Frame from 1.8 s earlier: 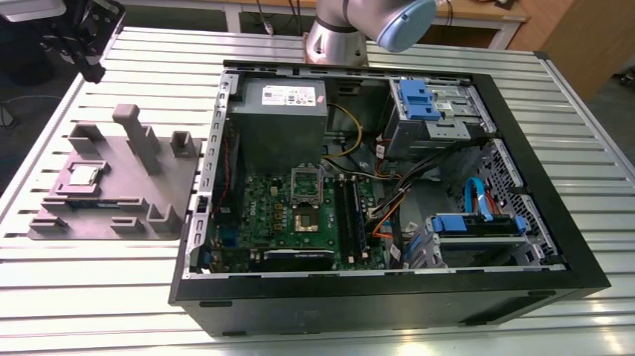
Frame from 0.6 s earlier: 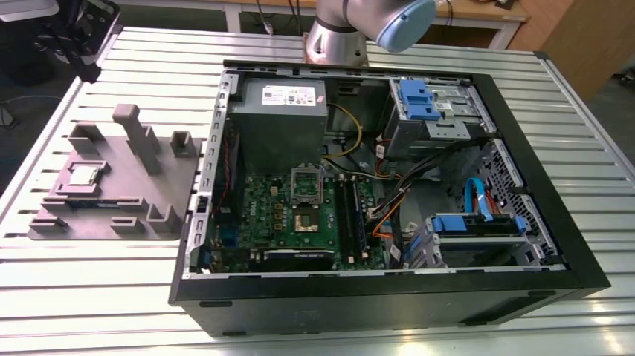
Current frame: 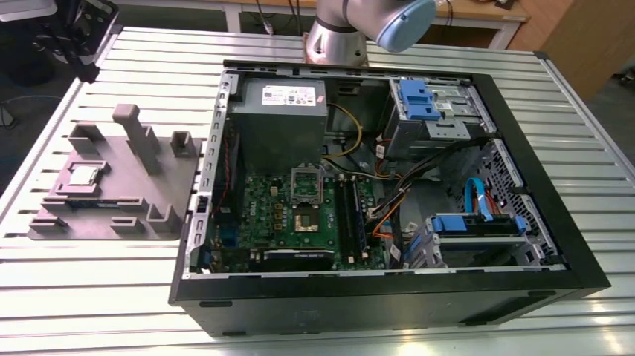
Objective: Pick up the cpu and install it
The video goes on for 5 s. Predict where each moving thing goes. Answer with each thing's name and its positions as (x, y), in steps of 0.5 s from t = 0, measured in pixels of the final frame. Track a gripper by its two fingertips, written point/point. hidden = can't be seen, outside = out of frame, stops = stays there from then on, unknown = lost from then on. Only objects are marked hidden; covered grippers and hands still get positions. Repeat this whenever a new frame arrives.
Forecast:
gripper: (95, 88)/(94, 88) (94, 88)/(93, 88) (92, 88)/(92, 88) (91, 88)/(91, 88) (90, 88)/(89, 88) (88, 88)/(87, 88) (83, 88)/(83, 88) (78, 88)/(78, 88) stops

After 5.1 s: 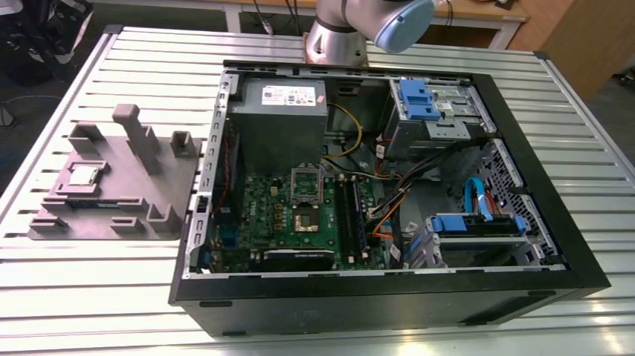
gripper: (74, 88)/(73, 88) (73, 88)/(73, 88) (72, 88)/(72, 88) (70, 88)/(70, 88) (69, 88)/(69, 88) (69, 88)/(68, 88) (68, 88)/(68, 88) (67, 88)/(67, 88) (66, 88)/(66, 88) (62, 88)/(62, 88) (58, 88)/(57, 88)

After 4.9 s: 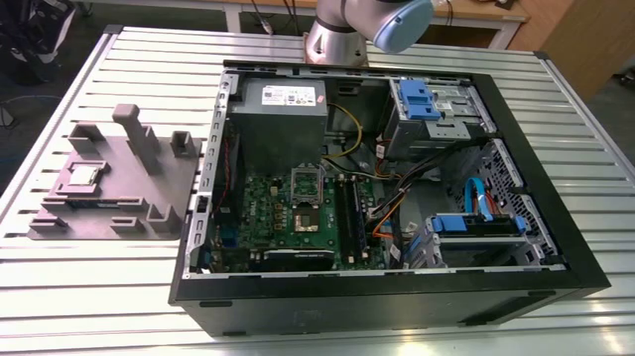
gripper: (58, 88)/(58, 88) (54, 88)/(54, 88) (47, 88)/(47, 88) (39, 88)/(39, 88) (34, 88)/(34, 88) (32, 88)/(32, 88) (32, 88)/(32, 88) (30, 88)/(29, 88) (23, 88)/(22, 88) stops

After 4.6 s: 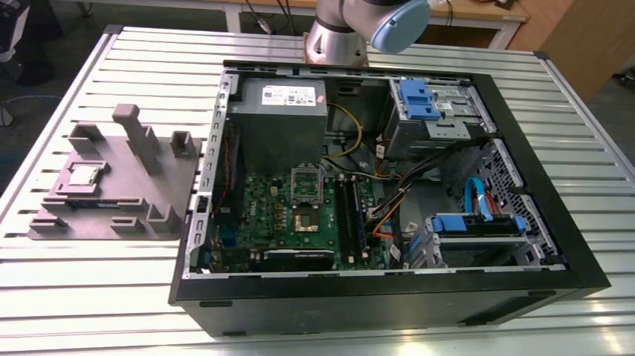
gripper: (20, 88)/(20, 88) (20, 88)/(20, 88) (20, 88)/(20, 88) (27, 89)/(13, 88) (34, 88)/(5, 88) (40, 87)/outside (41, 88)/outside (44, 92)/(1, 92) stops

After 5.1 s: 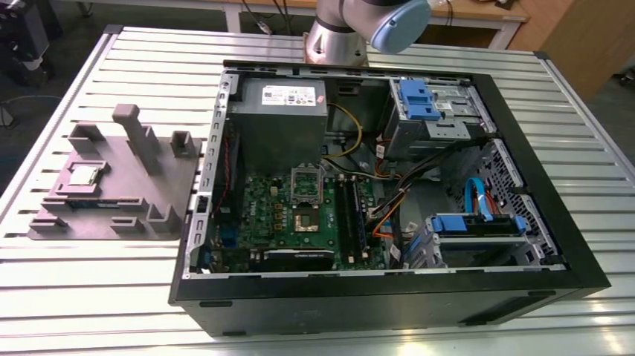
gripper: (46, 95)/(4, 94) (46, 95)/(4, 95) (47, 97)/(5, 96) (48, 98)/(6, 97) (48, 98)/(6, 98) (49, 99)/(8, 99) (50, 100)/(8, 100) (52, 103)/(11, 103) (55, 106)/(14, 107) (56, 108)/(15, 110) (59, 112)/(18, 114)

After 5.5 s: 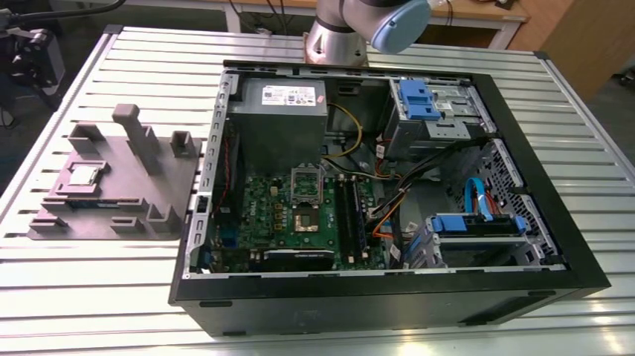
gripper: (61, 116)/(21, 118) (62, 118)/(22, 119) (63, 119)/(23, 120) (64, 120)/(24, 121) (65, 121)/(25, 122) (65, 122)/(26, 123) (66, 122)/(26, 123) (67, 123)/(27, 124) (68, 125)/(29, 127) stops

